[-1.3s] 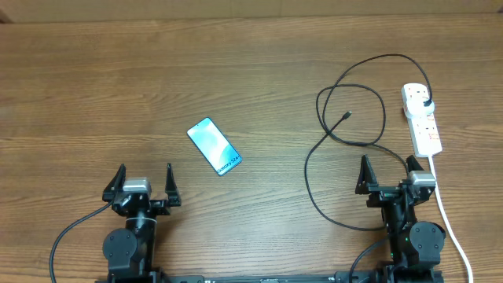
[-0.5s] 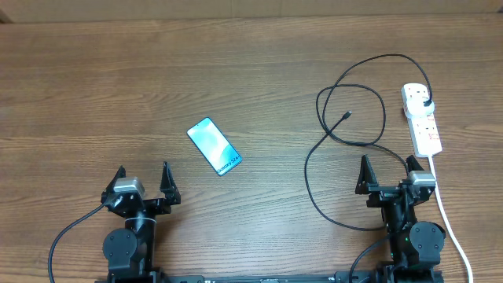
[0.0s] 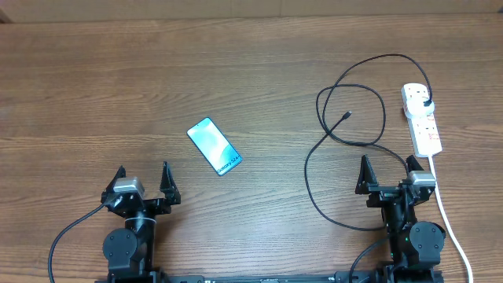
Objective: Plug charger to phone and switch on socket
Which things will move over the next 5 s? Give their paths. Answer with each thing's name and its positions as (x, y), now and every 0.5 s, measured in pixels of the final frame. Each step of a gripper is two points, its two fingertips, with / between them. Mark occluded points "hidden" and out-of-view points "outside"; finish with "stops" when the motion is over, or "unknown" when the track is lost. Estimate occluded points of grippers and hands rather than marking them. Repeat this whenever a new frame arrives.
robot's left gripper: (124, 170)/(165, 164) (124, 170)/(165, 164) (124, 169)/(165, 164) (129, 166)/(170, 163) (121, 156)/(164, 153) (151, 115)/(194, 113) (198, 108)/(241, 118) (187, 111)/(230, 105) (180, 110)/(219, 95) (190, 137)/(225, 123) (192, 146)/(226, 131)

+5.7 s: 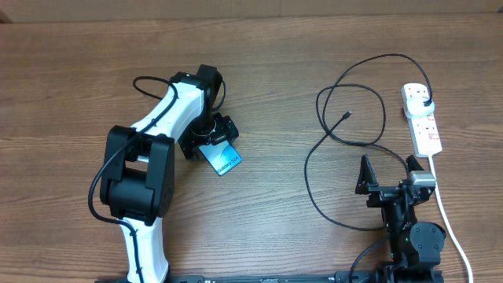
blue-screen smartphone: (215, 146) (215, 146) (215, 146) (215, 146) (214, 147) (214, 146) (212, 144) (213, 145) (216, 145) (224, 146) (235, 150)
robot's left gripper: (198, 158)/(230, 143) (199, 157)/(230, 141) (200, 156)/(230, 138) (201, 158)/(229, 139) (202, 158)/(226, 141) (200, 152)/(227, 142) (199, 150)/(226, 143) (199, 145)/(226, 140) (199, 151)/(228, 148) (212, 154)/(240, 150) (226, 157)/(252, 150)

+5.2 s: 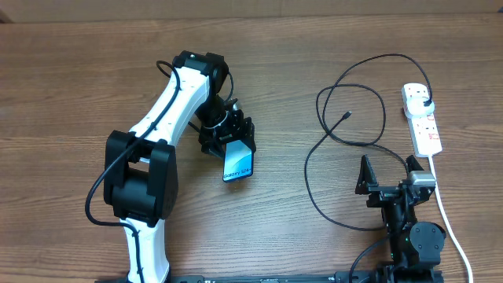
blue-screen smartphone: (239, 151) (244, 152) (249, 153) (254, 153) (254, 153) (253, 151) (254, 150) (254, 150) (255, 150) (256, 148) (258, 144)
robot's left gripper: (227, 157)/(254, 150) (231, 158)/(257, 149) (240, 159)/(265, 147) (244, 159)/(268, 146) (243, 159)/(267, 145) (243, 157)/(266, 143) (244, 157)/(267, 143) (244, 157)/(267, 143) (245, 157)/(268, 143) (245, 156)/(268, 141) (247, 149)/(270, 133)
robot's right gripper: (367, 157)/(409, 157) (367, 157)/(409, 157) (367, 157)/(409, 157) (367, 157)/(409, 157) (367, 157)/(409, 157) (360, 158)/(397, 156) (359, 158)/(370, 162) (361, 160)/(375, 174) (349, 139)/(365, 161) (303, 148)/(325, 164) (258, 152)/(286, 168)

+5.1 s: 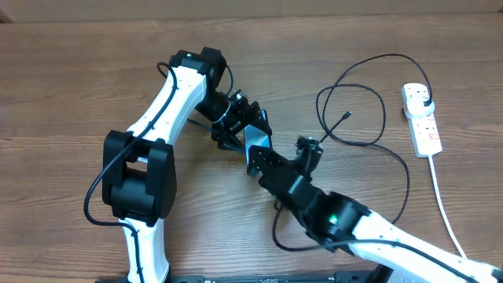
blue-screen smartphone: (259, 144) (260, 143) (261, 143) (262, 143) (265, 142) (268, 141) (261, 146) (256, 150) (249, 148) (239, 147) (229, 150)
robot's left gripper: (248, 149)/(270, 132) (250, 148)/(271, 130) (251, 149)/(273, 130) (249, 151)/(276, 129) (215, 137)/(239, 111) (173, 124)/(201, 107) (138, 160)/(182, 163) (190, 158)/(206, 136) (215, 167)/(219, 136) (215, 167)/(218, 135) (221, 163)/(223, 135)
robot's right gripper: (253, 148)/(280, 164) (255, 144)/(271, 153) (259, 147)/(266, 151) (263, 150)/(263, 150) (266, 148)/(266, 148) (268, 146)/(268, 146) (261, 151)/(261, 151) (257, 152)/(257, 153) (250, 150)/(250, 150) (244, 150)/(244, 150) (234, 158)/(234, 158)

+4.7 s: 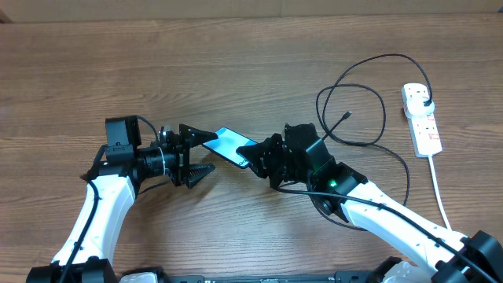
blue-screen smartphone: (232, 148) (227, 152) (225, 151) (221, 149) (229, 135) (242, 128) stops
robot's left gripper: (214, 166)/(216, 136) (225, 156)/(227, 135) (226, 146)/(226, 145) (217, 145)/(217, 145) (226, 129)/(226, 129) (244, 119)/(244, 119) (246, 124)/(246, 123) stops
robot's right gripper: (240, 152)/(240, 152) (232, 159)/(232, 159) (232, 155)/(233, 159) (248, 152)/(260, 168) (269, 148)/(284, 164) (273, 146)/(293, 167) (294, 153)/(305, 163) (327, 125)/(339, 138) (332, 120)/(344, 131) (332, 120)/(342, 128) (333, 124)/(334, 124)

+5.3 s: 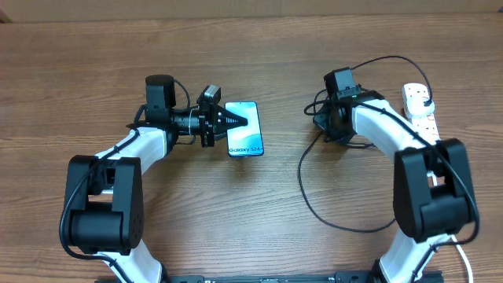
blue-screen smartphone: (244, 129) (244, 129) (244, 125) (244, 119) (249, 118) stops
black charger cable plug: hidden (323, 127) (299, 145) (258, 174) (253, 168) (254, 162) stops
robot's left gripper: (246, 123)/(246, 122) (246, 122)/(246, 122) (246, 120)/(246, 120) (246, 112)/(246, 112) (252, 111)/(252, 111) stops
robot's right gripper: (327, 127)/(327, 127) (330, 122)/(331, 122) (285, 180)/(285, 180) (262, 194)/(263, 194) (257, 189)/(257, 189) (258, 181)/(258, 181) (258, 180)/(258, 180) (258, 179)/(258, 179) (254, 175)/(254, 175) (249, 174)/(263, 170) (249, 173)/(260, 170)

